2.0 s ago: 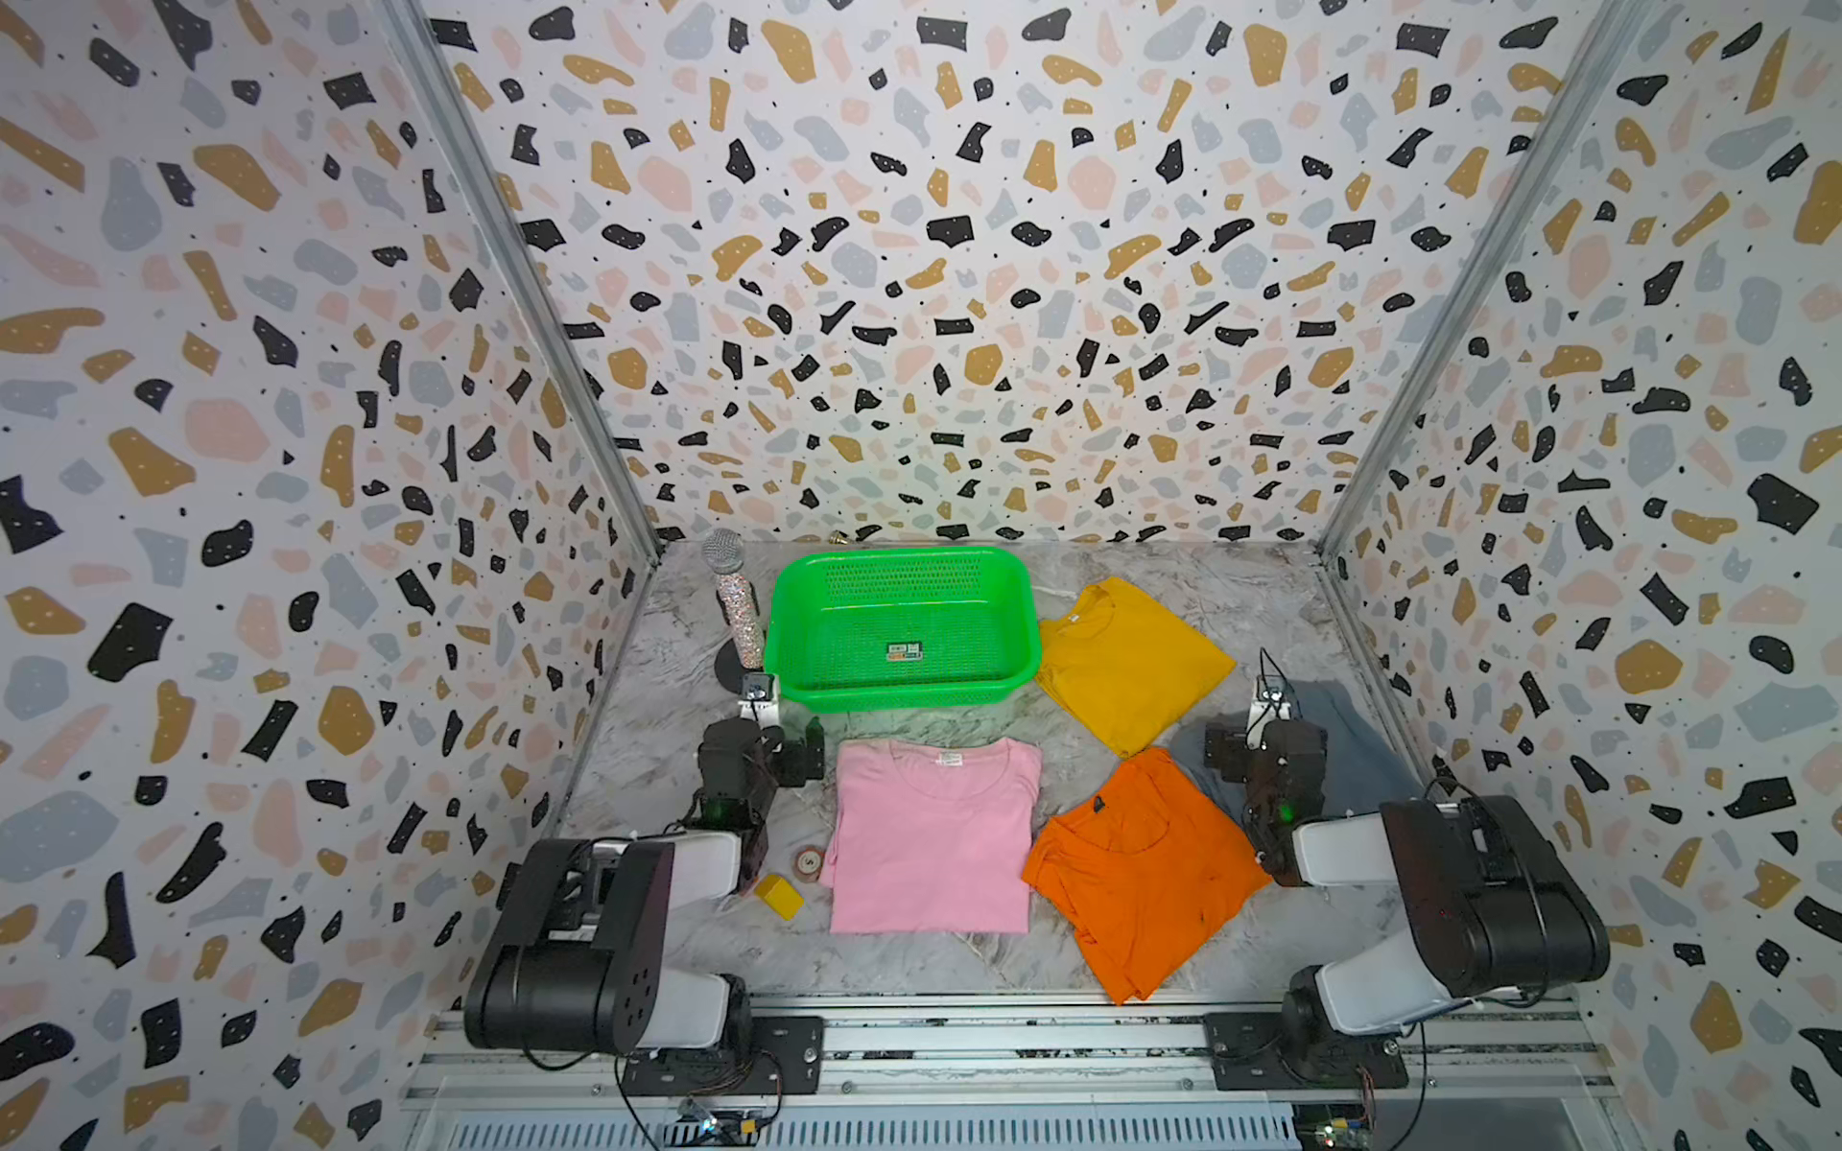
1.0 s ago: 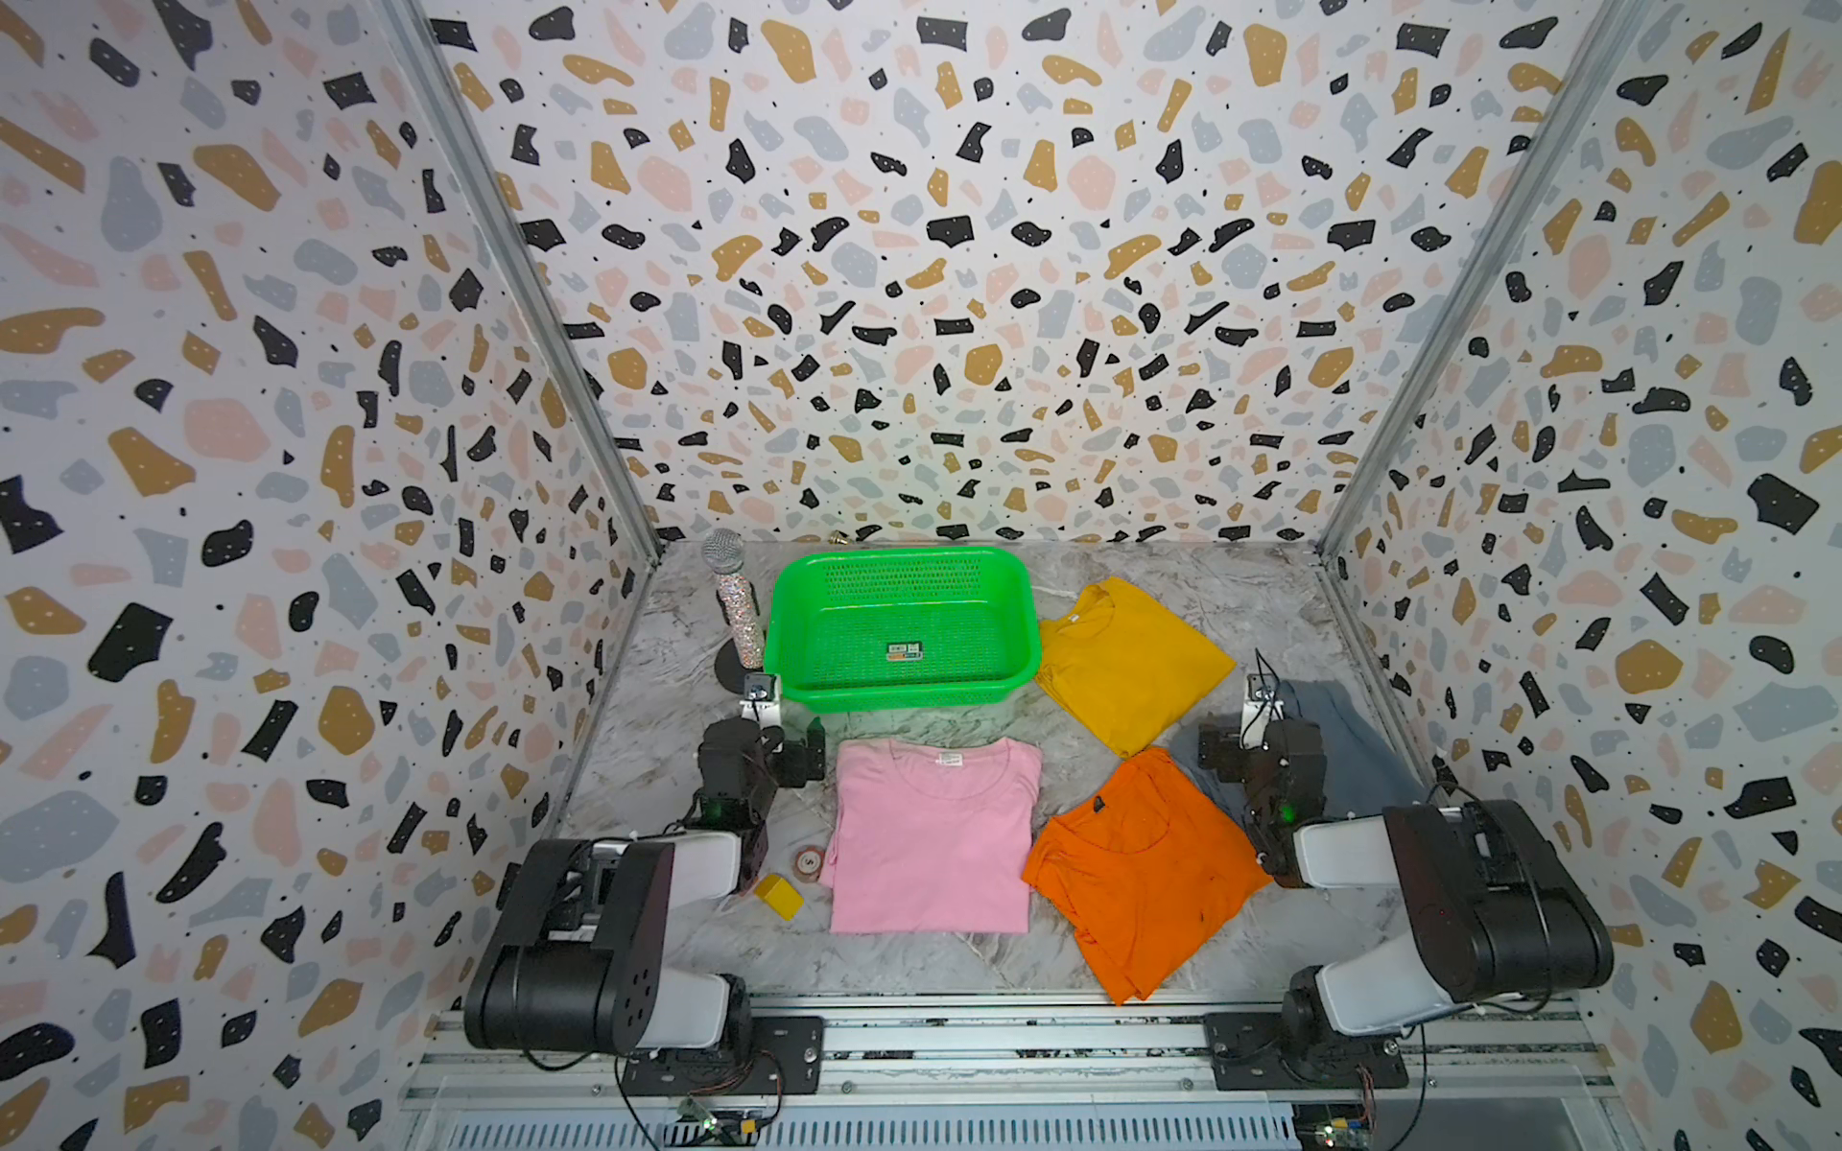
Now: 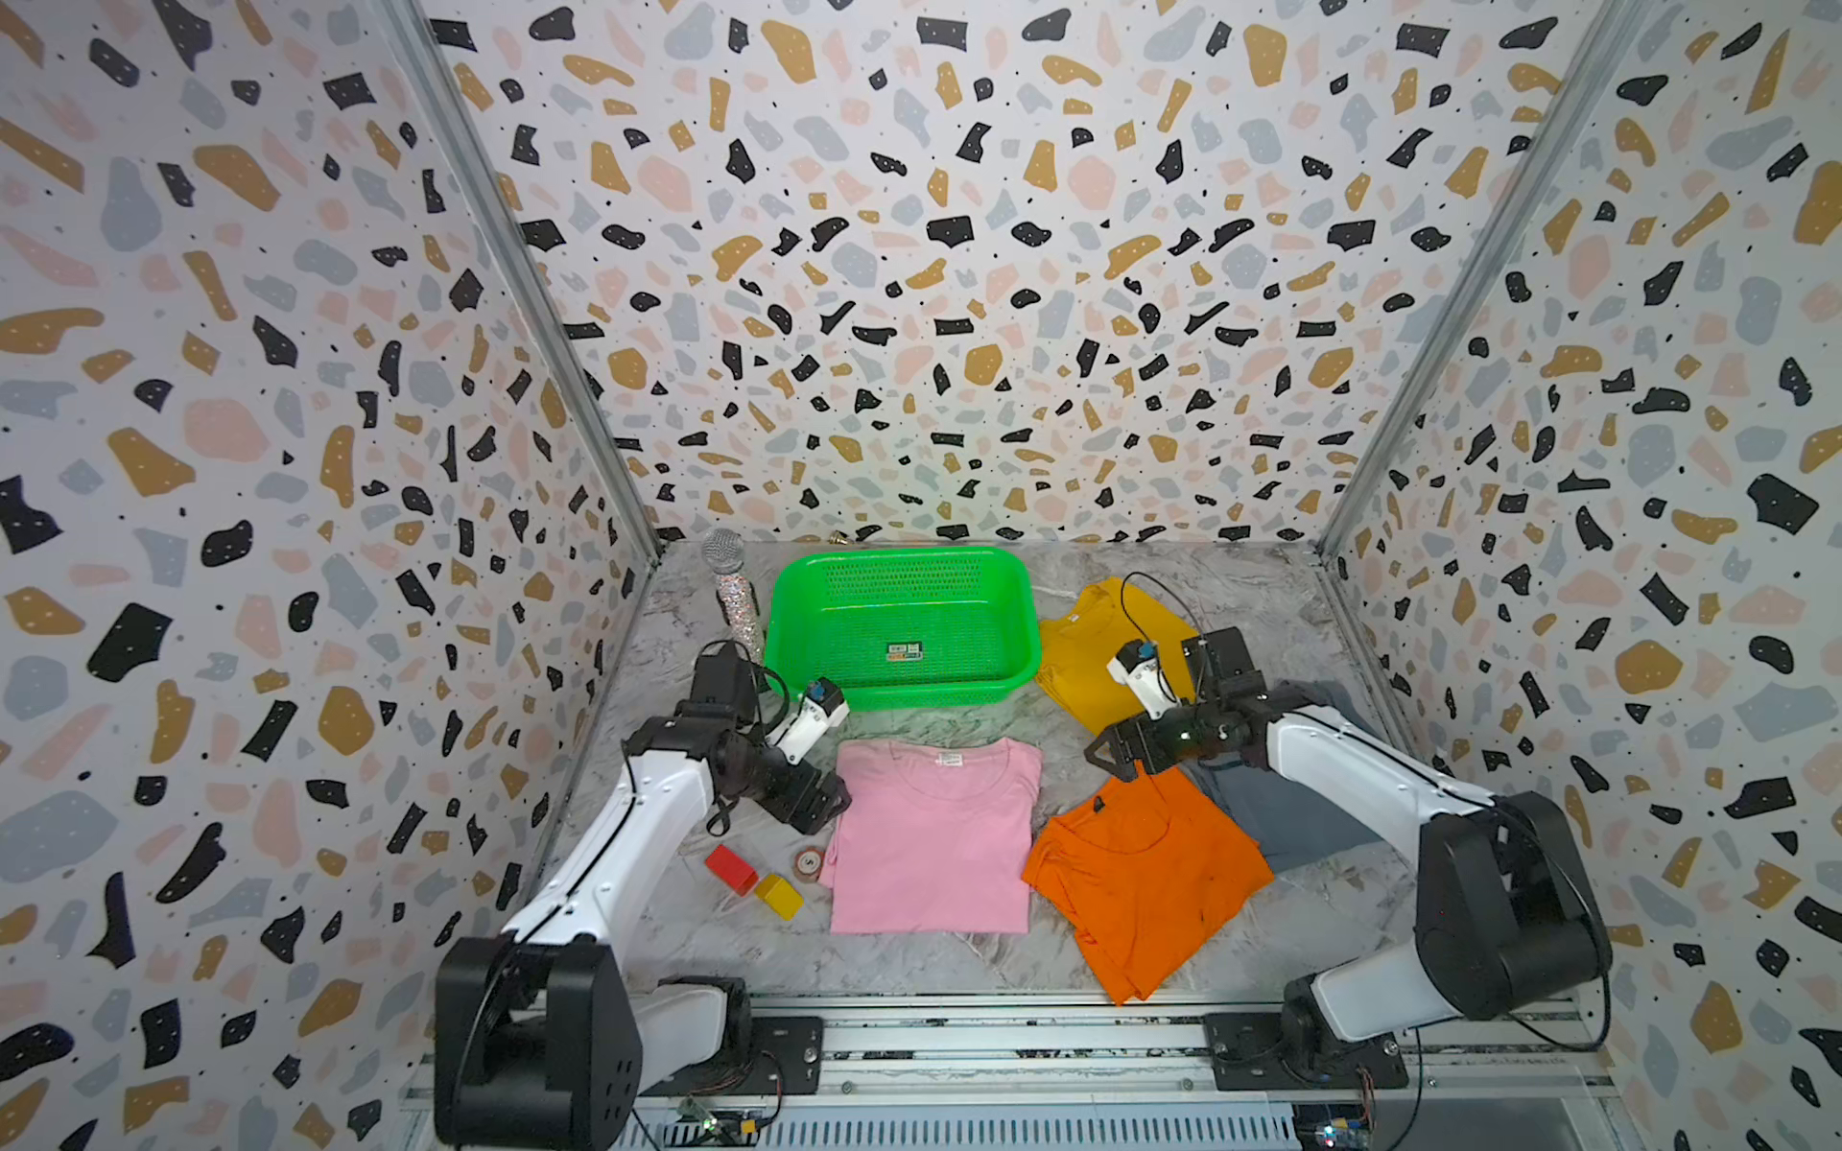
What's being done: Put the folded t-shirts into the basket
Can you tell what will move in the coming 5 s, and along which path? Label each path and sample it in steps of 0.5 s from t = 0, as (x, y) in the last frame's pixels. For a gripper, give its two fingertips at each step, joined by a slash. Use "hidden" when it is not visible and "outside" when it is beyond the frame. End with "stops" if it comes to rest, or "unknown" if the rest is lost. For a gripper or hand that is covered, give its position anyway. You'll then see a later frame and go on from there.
pink t-shirt: (932, 834) (932, 834) (932, 834) (932, 834) (929, 819) (925, 803) (914, 756) (907, 680) (907, 647) (904, 640) (902, 633)
robot's left gripper: (796, 767)/(846, 804) (812, 772)/(856, 802) (821, 776)/(860, 804) (837, 783)/(868, 806) (857, 793)/(859, 794) (855, 765)/(857, 767) (841, 714)/(843, 715) (829, 635)/(832, 637) (831, 607)/(834, 608) stops
robot's right gripper: (1086, 755)/(1129, 736) (1037, 790)/(1075, 773) (1011, 785)/(1047, 774) (1002, 782)/(1025, 775) (1000, 780)/(1004, 779) (996, 766)/(999, 764) (986, 703)/(989, 700) (988, 623)/(992, 620) (975, 590)/(978, 587) (969, 606)/(973, 604) (970, 609)/(973, 606)

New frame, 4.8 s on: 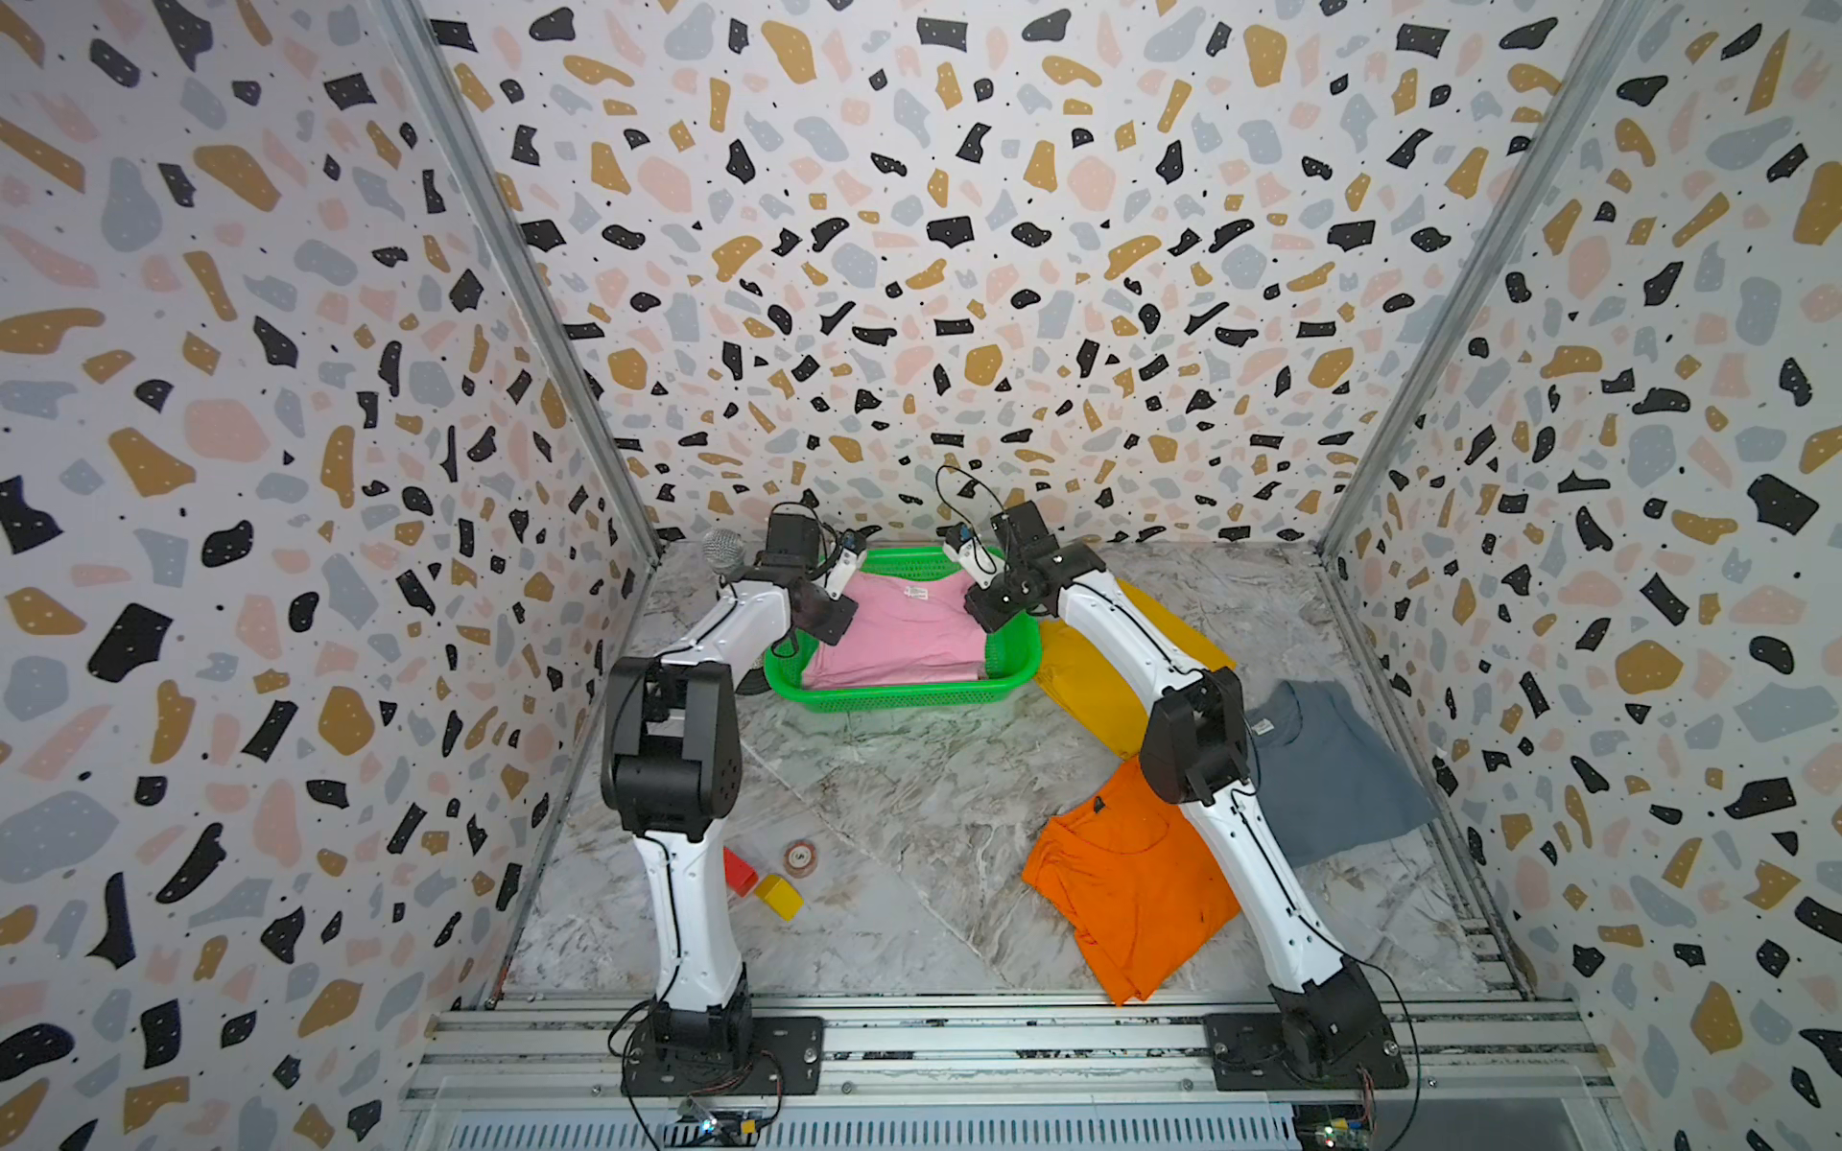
orange t-shirt: (1146, 872) (1146, 872) (1146, 872) (1146, 872) (1146, 872) (1139, 874) (1061, 847) (1004, 826) stops
robot's left gripper: (833, 613)/(835, 614) (823, 612)/(839, 621) (810, 584)/(842, 599) (817, 644)/(861, 670) (795, 692)/(853, 733) (782, 691)/(843, 733) (765, 694)/(828, 735) (793, 721)/(847, 765) (879, 757)/(914, 807) (902, 754)/(931, 802) (906, 781)/(925, 816)
robot's right gripper: (969, 606)/(972, 603) (970, 609)/(978, 602) (979, 604)/(999, 585) (1075, 761)/(1093, 712) (1134, 916)/(1132, 859) (1134, 935)/(1125, 886) (1047, 894)/(1048, 856) (971, 851)/(986, 804) (1060, 793)/(1094, 758) (1052, 788)/(1083, 762) (1047, 792)/(1077, 771)

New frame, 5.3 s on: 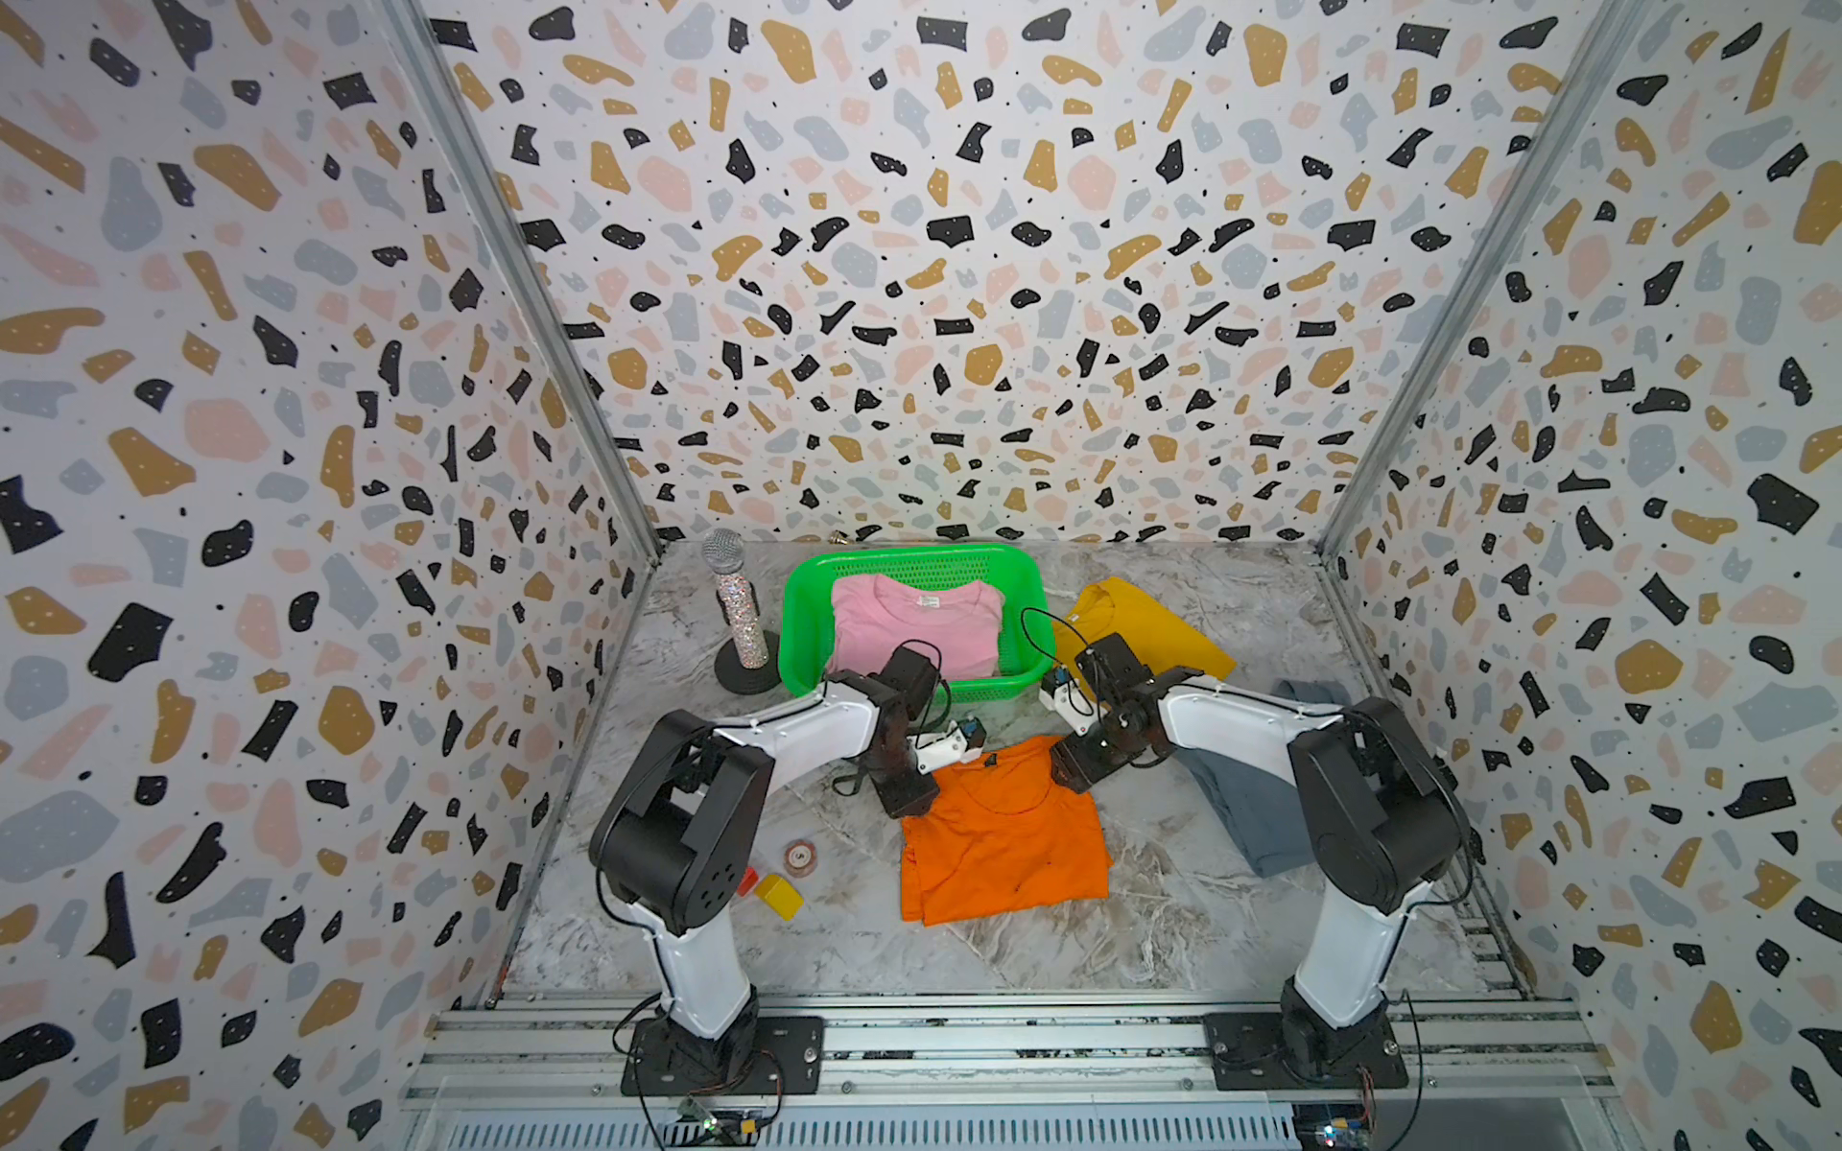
orange t-shirt: (1001, 832) (1000, 828) (992, 814) (974, 744) (952, 673) (928, 651) (915, 639) stops
robot's left gripper: (910, 790)/(921, 812) (915, 798)/(918, 805) (908, 797)/(911, 802) (892, 724)/(896, 729) (853, 628)/(857, 633) (844, 613)/(847, 617) (838, 596)/(842, 600) (841, 605)/(845, 609) (843, 616)/(848, 621) (820, 584)/(841, 607) (794, 572)/(836, 608)
robot's right gripper: (1055, 779)/(1087, 759) (1044, 768)/(1068, 756) (1041, 765)/(1045, 763) (1031, 683)/(1034, 680) (1016, 606)/(1020, 604) (991, 601)/(995, 599) (977, 583)/(981, 581) (973, 599)/(976, 596) (974, 603)/(980, 599) (989, 593)/(1011, 576) (1063, 627)/(1093, 595)

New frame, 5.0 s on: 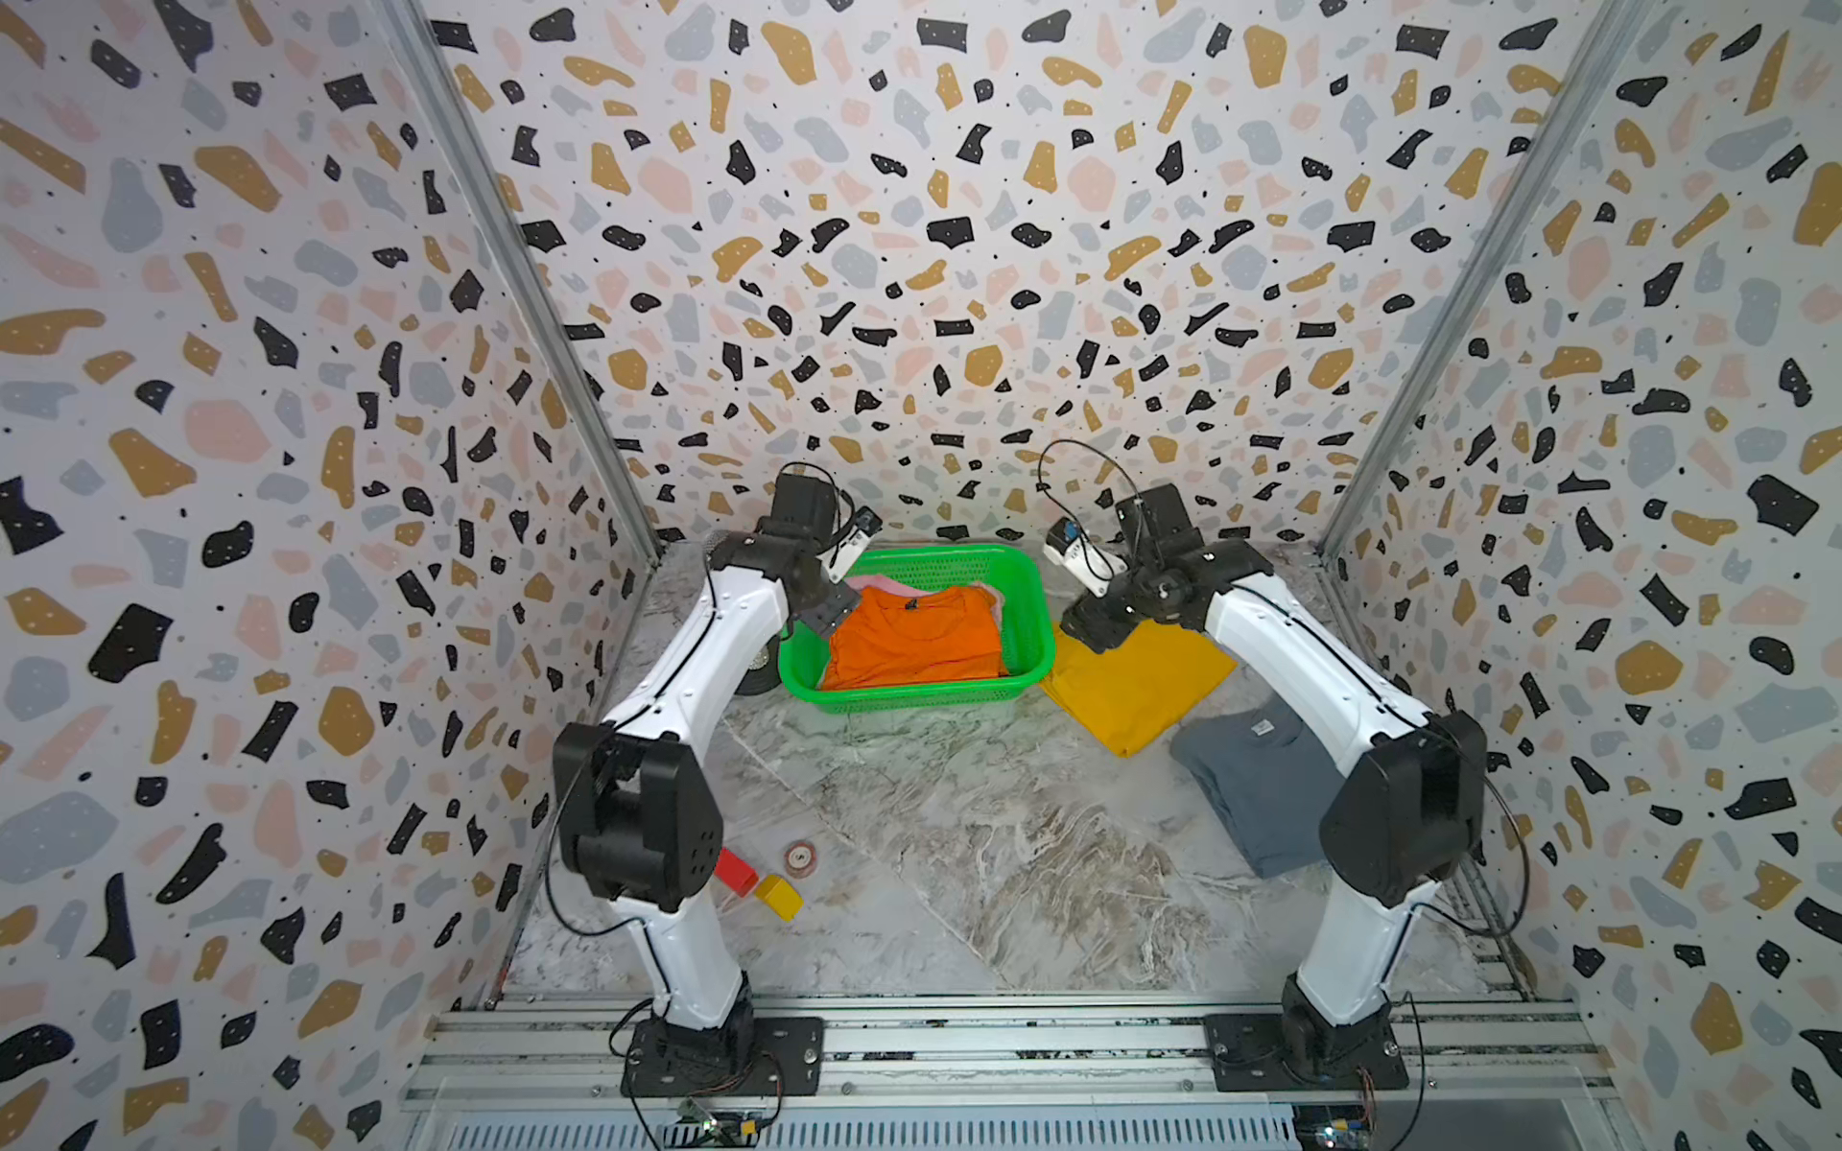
grey t-shirt: (1298, 774) (1298, 774) (1298, 774) (1277, 819) (1241, 857) (1148, 870) (1102, 872) stops
robot's left gripper: (794, 572)/(836, 608) (814, 658)/(870, 703) (821, 665)/(876, 710) (821, 673)/(875, 719) (800, 686)/(855, 735) (755, 689)/(817, 735) (838, 713)/(881, 773) (989, 774)/(994, 847) (1026, 833)/(1015, 907) (1007, 832)/(1005, 908) (1001, 759)/(1021, 820)
robot's right gripper: (1063, 627)/(1093, 595) (1168, 793)/(1194, 749) (1233, 841)/(1258, 801) (1238, 864)/(1243, 856) (1170, 911)/(1172, 902) (1028, 888)/(1031, 872) (1091, 864)/(1100, 823) (1181, 837)/(1216, 804) (1175, 846)/(1204, 824) (1167, 827)/(1174, 821) (1167, 813)/(1174, 807)

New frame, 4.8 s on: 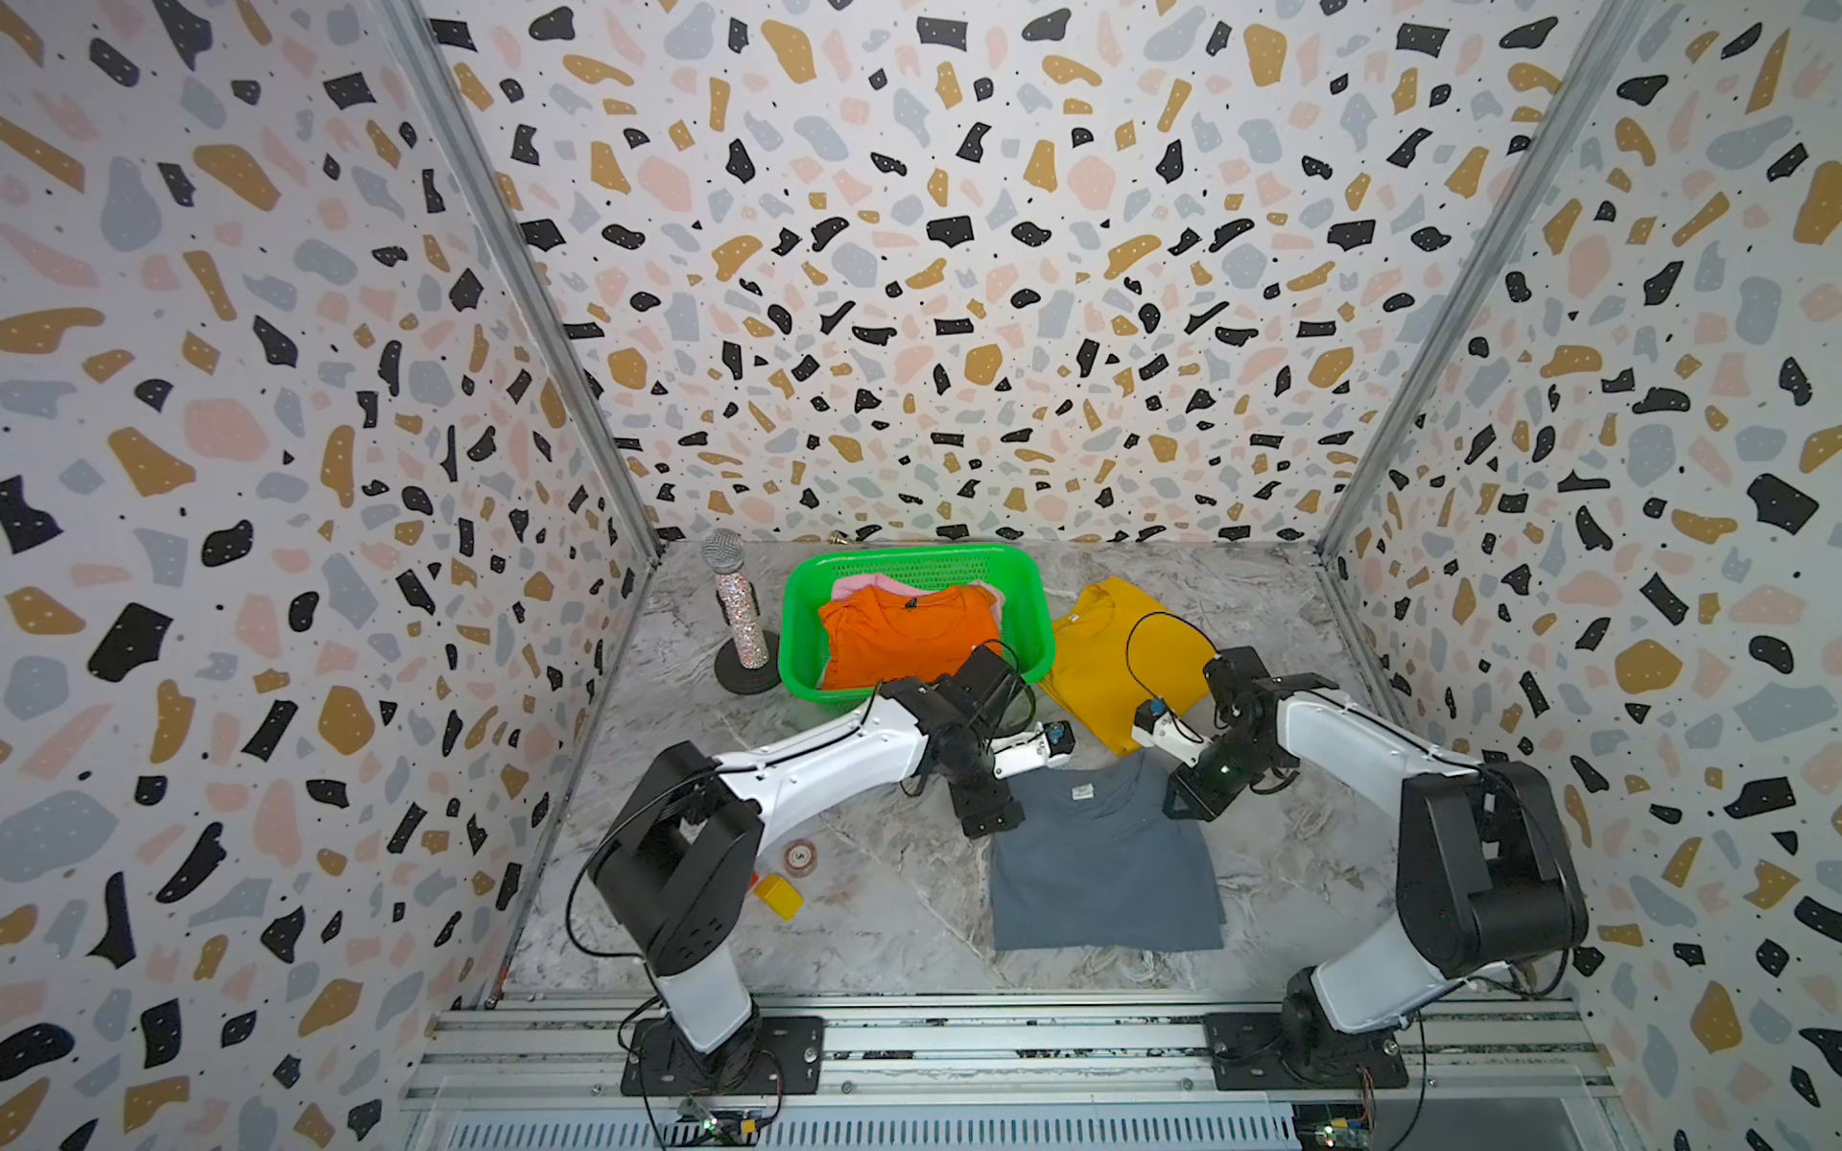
grey t-shirt: (1102, 857) (1102, 857) (1102, 856) (1095, 840) (1077, 804) (1024, 725) (963, 658) (928, 638) (919, 628) stops
robot's left gripper: (996, 763)/(1013, 827) (1003, 764)/(1024, 821) (1013, 802)/(1021, 820) (1020, 798)/(1022, 803) (999, 775)/(1001, 780) (936, 706)/(939, 712) (864, 621)/(868, 627) (834, 591)/(838, 596) (839, 591)/(842, 596) stops
robot's right gripper: (1168, 813)/(1175, 807) (1167, 813)/(1173, 807) (1167, 813)/(1172, 807) (1168, 796)/(1174, 789) (1150, 763)/(1157, 757) (1106, 678)/(1112, 671) (1044, 613)/(1051, 607) (994, 587)/(1002, 582) (984, 591)/(991, 586) stops

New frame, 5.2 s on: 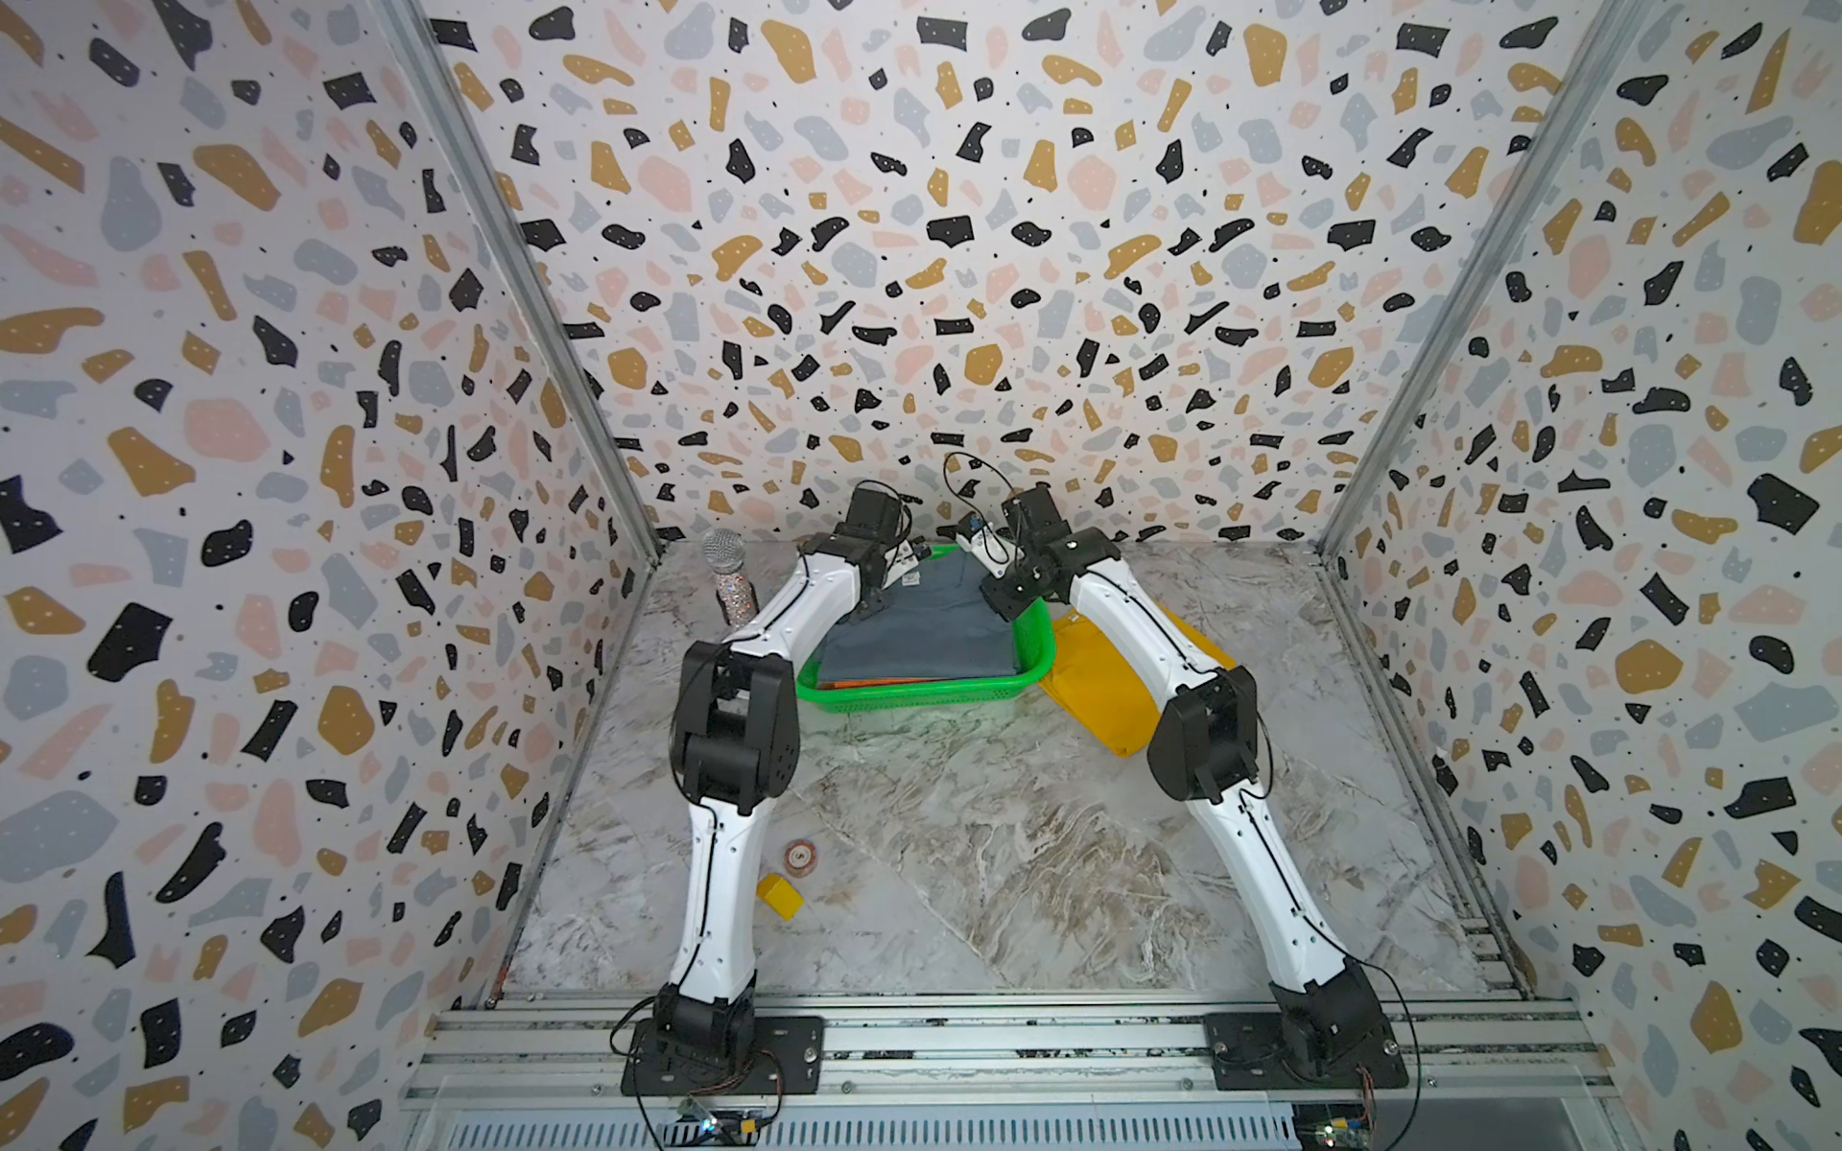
yellow t-shirt: (1128, 662) (1128, 662) (1128, 662) (1128, 662) (1128, 662) (1128, 662) (1130, 677) (1135, 746) (1106, 811) (1085, 829) (1085, 829)
robot's left gripper: (846, 585)/(849, 590) (839, 584)/(847, 598) (810, 543)/(835, 577) (837, 594)/(869, 628) (842, 623)/(875, 657) (818, 598)/(869, 642) (811, 640)/(861, 685) (788, 669)/(837, 720) (754, 663)/(810, 714) (805, 694)/(855, 740) (948, 738)/(982, 788)
robot's right gripper: (990, 595)/(996, 589) (988, 607)/(1004, 591) (999, 581)/(1025, 557) (1002, 629)/(1025, 605) (1104, 642)/(1134, 617) (1126, 741)/(1149, 715) (1130, 754)/(1135, 748) (1169, 860)/(1170, 857) (1016, 897)/(1017, 882) (1103, 855)/(1113, 822) (1163, 784)/(1209, 764)

